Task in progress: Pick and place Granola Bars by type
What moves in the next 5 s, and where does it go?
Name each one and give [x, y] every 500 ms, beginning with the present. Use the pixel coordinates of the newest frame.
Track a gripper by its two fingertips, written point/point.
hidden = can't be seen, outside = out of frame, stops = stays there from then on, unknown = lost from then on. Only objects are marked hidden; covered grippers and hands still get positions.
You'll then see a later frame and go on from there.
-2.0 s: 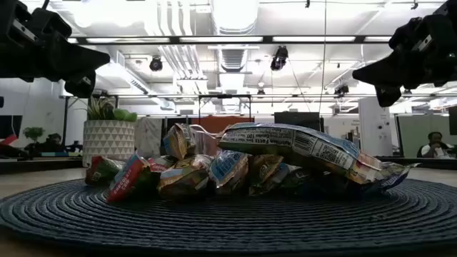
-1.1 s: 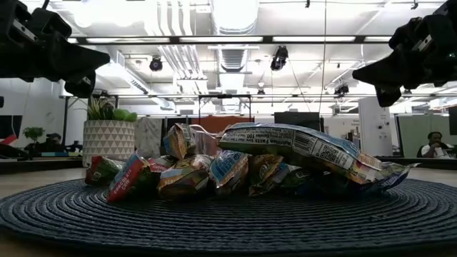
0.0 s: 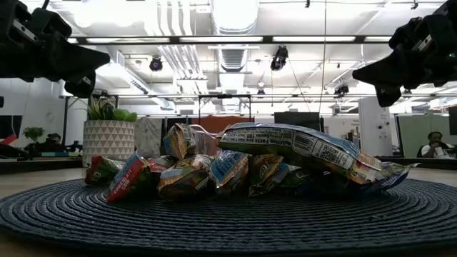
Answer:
robot's left gripper: [105, 64]/[105, 64] [105, 64]/[105, 64] [105, 64]/[105, 64] [105, 64]/[105, 64] [106, 40]/[106, 40] [104, 29]/[104, 29] [103, 21]/[103, 21] outside outside outside outside
robot's right gripper: [353, 76]/[353, 76] [353, 76]/[353, 76] [353, 76]/[353, 76] [353, 76]/[353, 76] [353, 76]/[353, 76] [353, 74]/[353, 74] [352, 56]/[352, 56] [361, 9]/[361, 9] outside outside outside

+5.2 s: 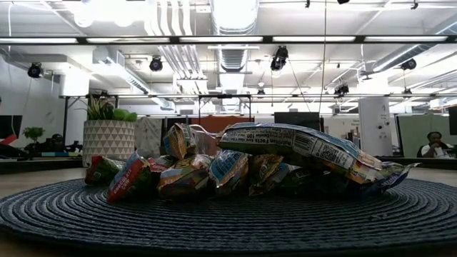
robot's left gripper: outside outside outside outside outside outside outside outside [169, 14]/outside [149, 25]/[162, 11] [140, 49]/[156, 40]
robot's right gripper: outside outside outside outside outside outside outside outside outside stops

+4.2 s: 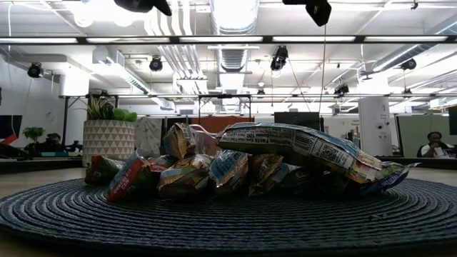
red and green granola bar: [123, 170] [123, 170] [123, 170] [123, 170] [123, 170] [123, 170] [123, 170] [123, 170] [122, 168] [121, 133] [121, 72]
robot's left gripper: [164, 14]/outside [143, 36]/[157, 25] [140, 63]/[156, 58] [141, 94]/[157, 94] [125, 122]/[141, 123] [126, 146]/[144, 147] [130, 157]/[149, 158] [129, 164]/[145, 164] [133, 164]/[140, 164] [130, 147]/[137, 146] [135, 73]/[141, 68]

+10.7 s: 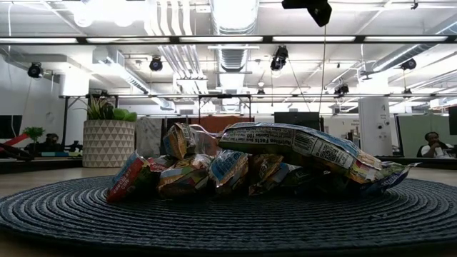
robot's left gripper: outside outside outside outside [182, 5]/[182, 5] [176, 4]/[176, 4] [168, 7]/[168, 7] [159, 15]/[159, 15] [157, 15]/[157, 15] stops
robot's right gripper: [282, 5]/[282, 5] [282, 5]/[282, 5] [282, 5]/[282, 5] outside outside outside outside outside outside outside/[276, 25] [267, 37]/[275, 75]

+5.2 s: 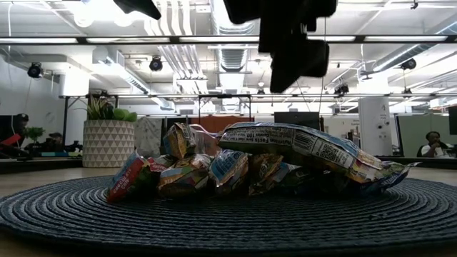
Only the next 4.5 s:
blue granola bar with nutrition label: [301, 147] [301, 147] [305, 148] [300, 115] [296, 81] [284, 58] [273, 35] [265, 30] [265, 50] [269, 60]
robot's left gripper: [155, 16]/[155, 16] [155, 16]/[155, 16] [155, 16]/[155, 16] [155, 16]/[155, 16] [155, 16]/[155, 16] [155, 15]/[155, 15] outside [181, 10]/[181, 10] [182, 20]/[182, 20] [182, 20]/[182, 20]
robot's right gripper: [267, 63]/[277, 96] [279, 133]/[290, 150] [299, 165]/[306, 172] [303, 164]/[305, 167] [290, 88]/[292, 93] [262, 6]/[264, 12] [255, 15]/[257, 19] [255, 36]/[256, 39] [260, 57]/[262, 60] [253, 66]/[255, 68]

